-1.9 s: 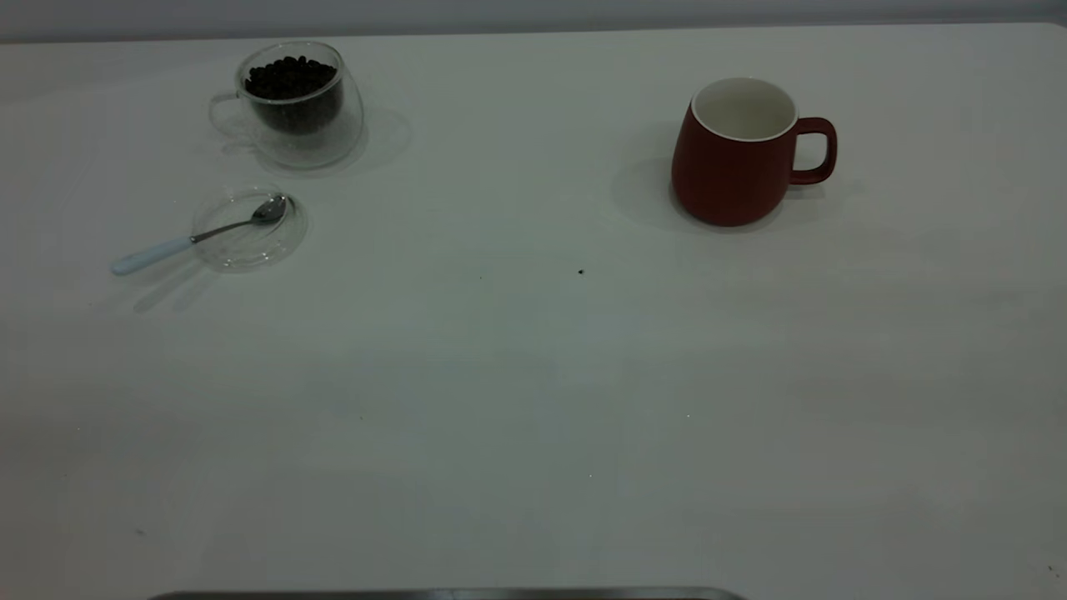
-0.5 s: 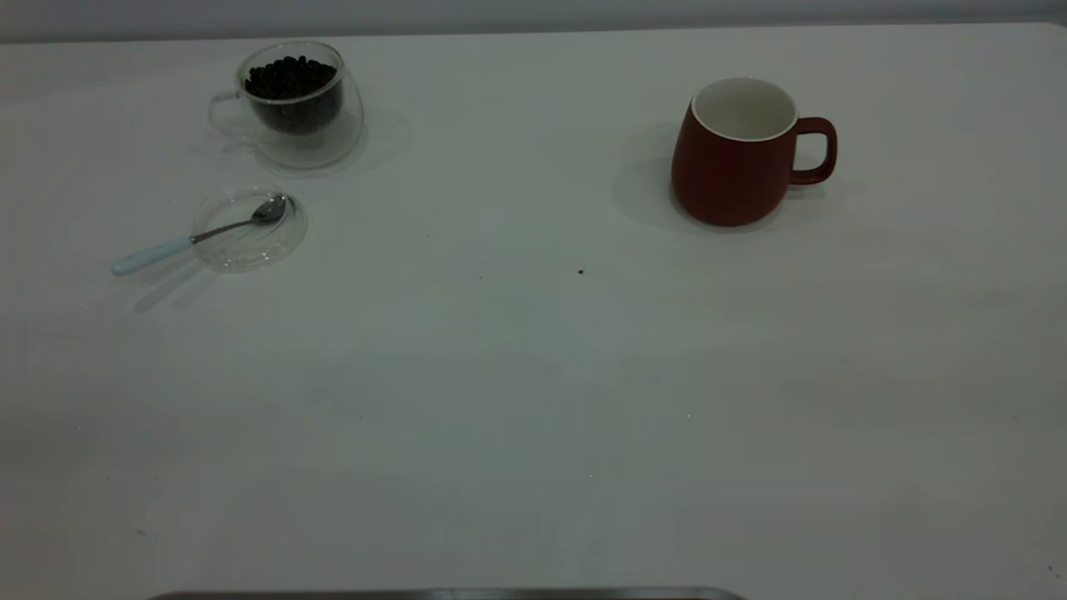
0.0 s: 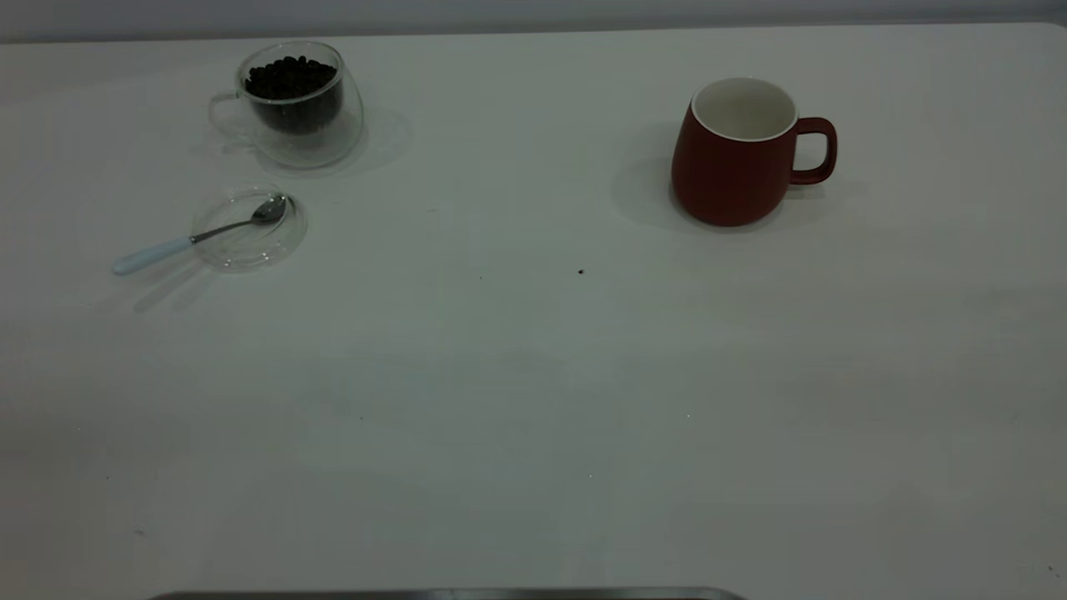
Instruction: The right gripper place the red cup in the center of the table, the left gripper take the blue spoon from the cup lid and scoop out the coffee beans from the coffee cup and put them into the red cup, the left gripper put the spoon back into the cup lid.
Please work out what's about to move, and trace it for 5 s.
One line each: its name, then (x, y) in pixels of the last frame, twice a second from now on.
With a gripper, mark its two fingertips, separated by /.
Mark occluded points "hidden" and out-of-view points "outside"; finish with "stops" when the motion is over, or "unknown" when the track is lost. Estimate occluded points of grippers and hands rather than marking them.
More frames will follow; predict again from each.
red cup: (744, 152) (744, 152) (744, 152) (744, 152) (744, 152) (744, 152) (740, 153) (689, 162) (604, 170) (552, 170) (536, 164)
robot's right gripper: outside outside outside outside outside/(938, 9) (786, 55)/(837, 51) (766, 120)/(814, 115) (662, 129)/(713, 118) (543, 144)/(596, 129) (509, 144)/(562, 131) (511, 129)/(564, 114)

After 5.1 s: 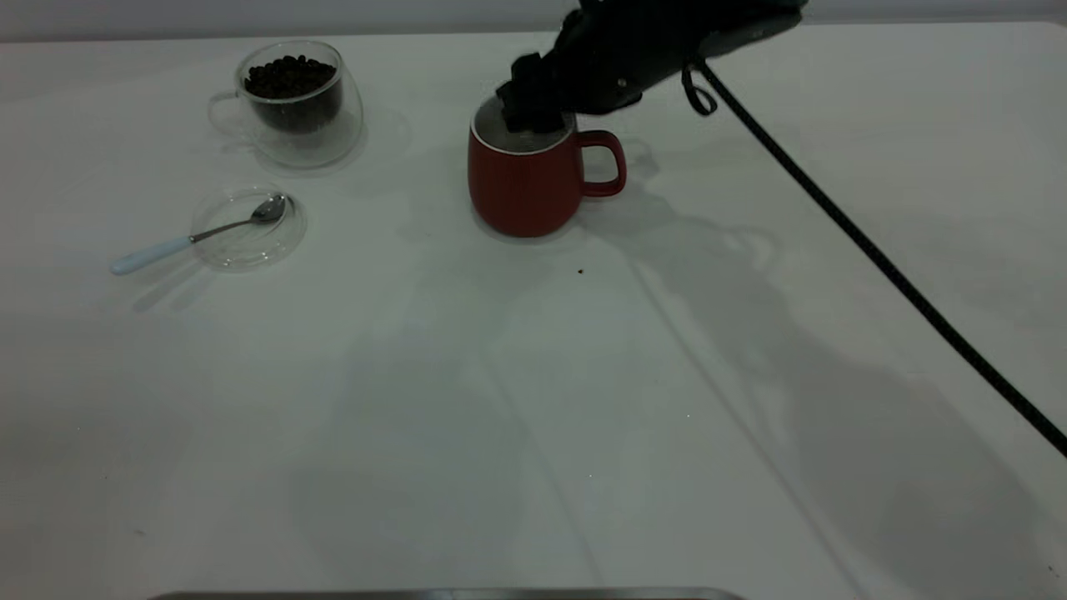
robot's right gripper: (509, 119)/(562, 102) (533, 92)/(589, 67) (737, 37)/outside outside outside outside outside outside stops

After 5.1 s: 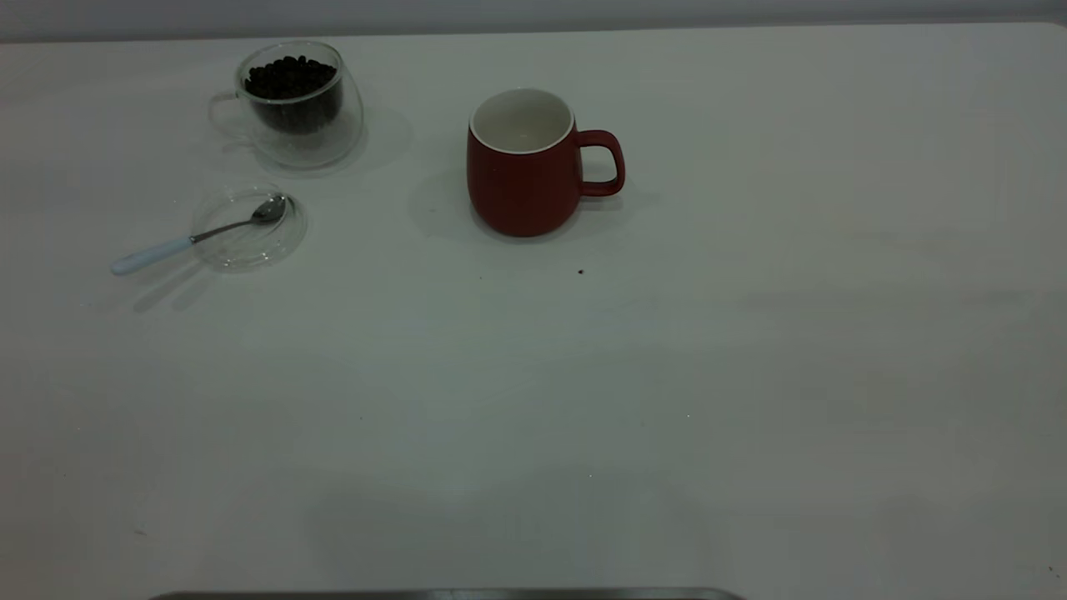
robot's left gripper: outside outside outside outside outside outside (31, 289)/(46, 233) (94, 293)/(115, 241) (122, 312)/(139, 260) (123, 313)/(142, 263) (126, 297)/(144, 248)

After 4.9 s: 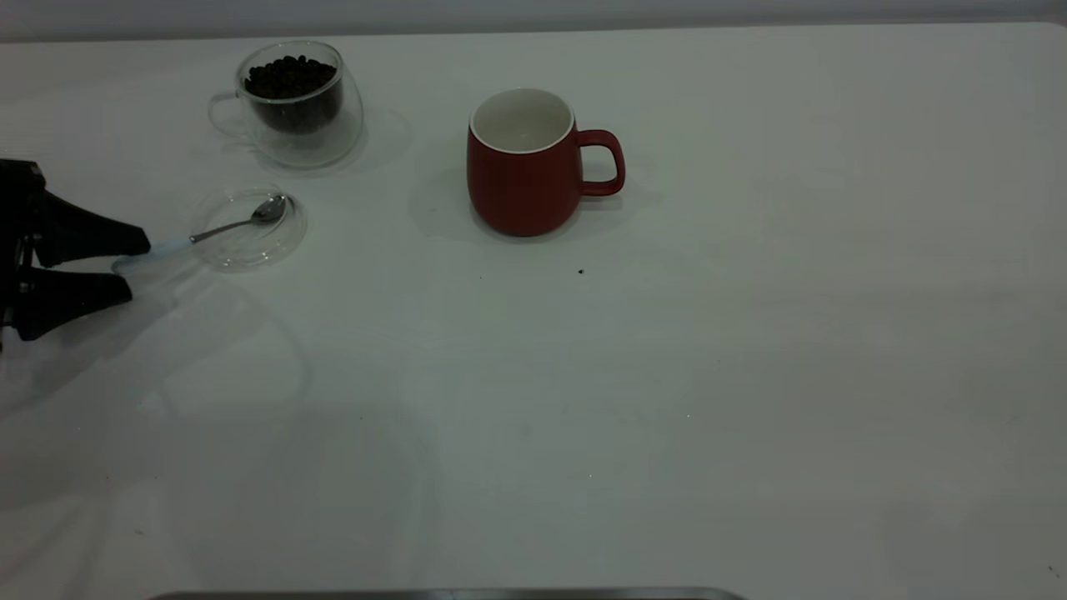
blue-handled spoon: (202, 235) (202, 235) (202, 235) (202, 235) (202, 235) (202, 235) (198, 227) (191, 215) (187, 205) hidden (230, 57)
robot's left gripper: (126, 297)/(144, 249) (126, 297)/(144, 249) (124, 288)/(141, 240) (158, 316)/(176, 269) (147, 283)/(163, 236) (150, 288)/(166, 240) (154, 280)/(162, 254) (156, 258)/(159, 245) (104, 205)/(109, 192) outside (153, 27)/(159, 16)

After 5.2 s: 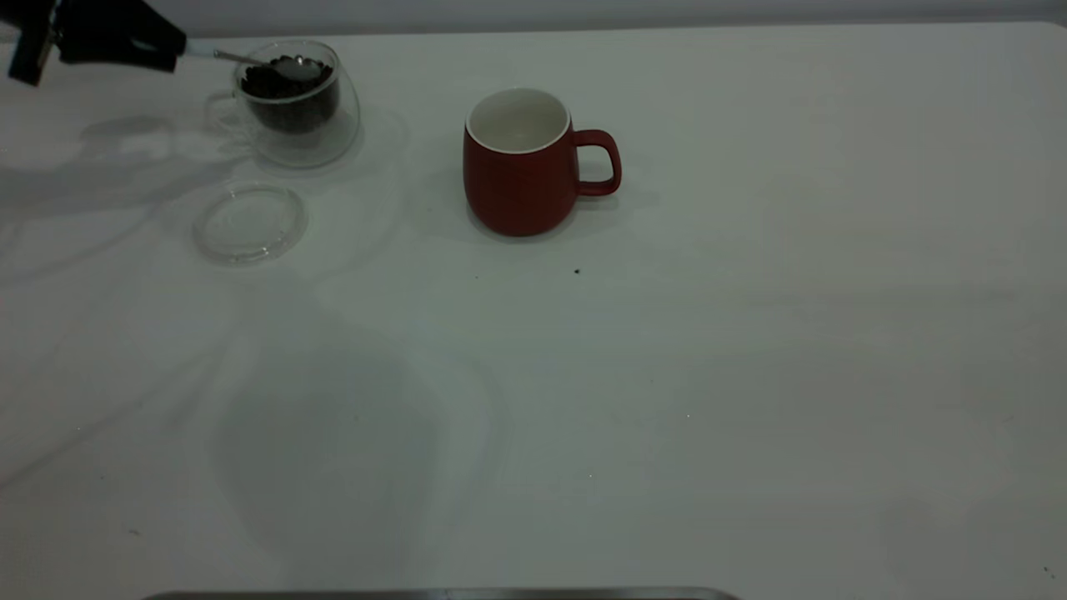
blue-handled spoon: (230, 57) (227, 69) (218, 75) (214, 74) (207, 61) (220, 47) (248, 32) (285, 22) (350, 28) hidden (420, 18)
robot's left gripper: (173, 57)/(179, 46) (183, 78)/(189, 67) (135, 75)/(139, 62) (160, 86)/(162, 73) (148, 66)/(149, 52) (148, 62)/(149, 49) (150, 27)/(152, 13) (236, 29)/(238, 15) (301, 34)/(305, 20) outside outside

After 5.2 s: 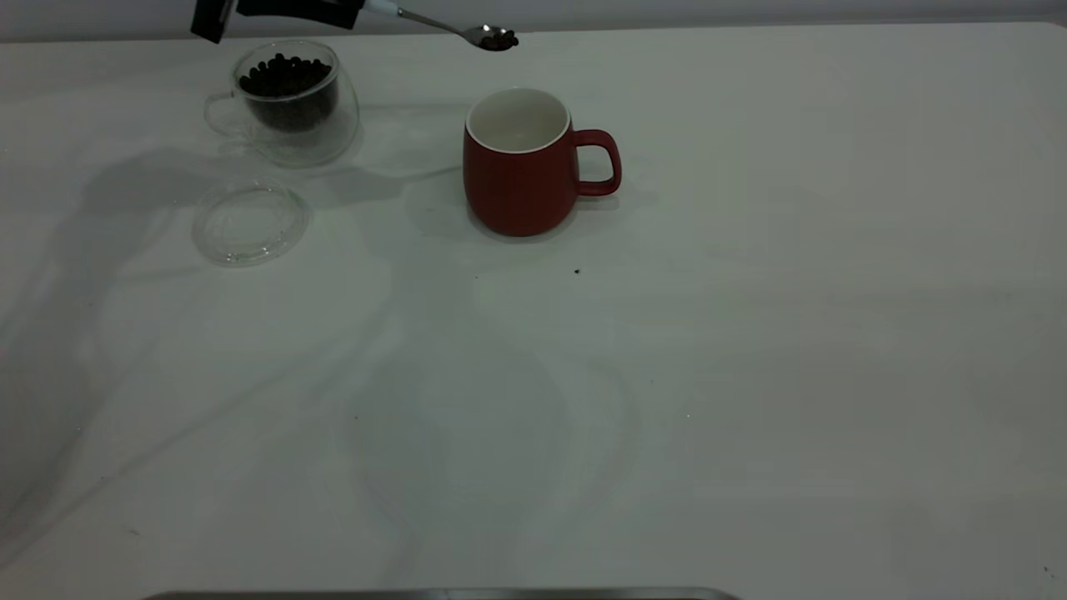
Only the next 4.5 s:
blue-handled spoon: (420, 18) (424, 53) (431, 77) (438, 86) (434, 94) (421, 14) hidden hidden (112, 74) (140, 174)
robot's left gripper: (359, 11)/outside (355, 37)/(362, 26) (374, 64)/(381, 55) (385, 69)/(391, 64) (375, 78)/(381, 74) outside outside outside (26, 95)/(36, 85) (83, 195)/(92, 186)

